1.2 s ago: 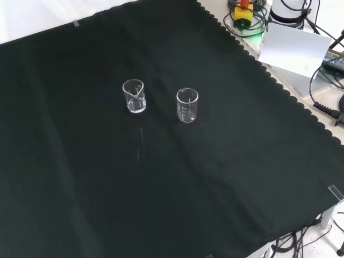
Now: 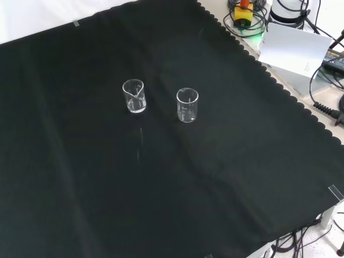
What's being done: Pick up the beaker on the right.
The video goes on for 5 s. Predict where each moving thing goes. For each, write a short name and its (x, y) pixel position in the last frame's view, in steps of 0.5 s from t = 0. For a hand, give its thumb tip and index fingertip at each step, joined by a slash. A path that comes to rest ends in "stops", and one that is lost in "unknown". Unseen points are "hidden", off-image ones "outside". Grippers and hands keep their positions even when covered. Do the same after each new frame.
white five-fingered robot hand: outside outside (152, 13)/(118, 5) (149, 25)/(114, 18) (147, 36)/(111, 31) (145, 48)/(108, 44) (150, 63)/(113, 62) (150, 71)/(114, 72) (149, 78)/(112, 80) (149, 83)/(112, 87) (152, 86)/(112, 90)

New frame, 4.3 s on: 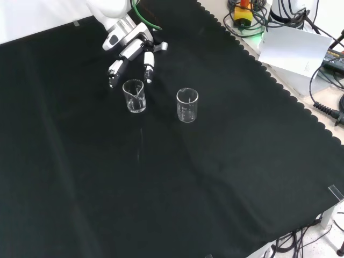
glass beaker with liquid: (135, 96) (135, 96) (135, 96) (135, 96) (135, 96) (135, 96) (135, 96) (135, 97) (135, 98) (137, 94) (142, 83)
white five-fingered robot hand: (148, 82)/(112, 86) (151, 85)/(112, 89) (153, 88)/(112, 91) (152, 91)/(113, 94) (150, 94)/(115, 98) (149, 96)/(114, 100) (149, 95)/(115, 100) (149, 96)/(117, 103) (149, 98)/(121, 105) (150, 96)/(124, 101) (156, 86)/(129, 89)

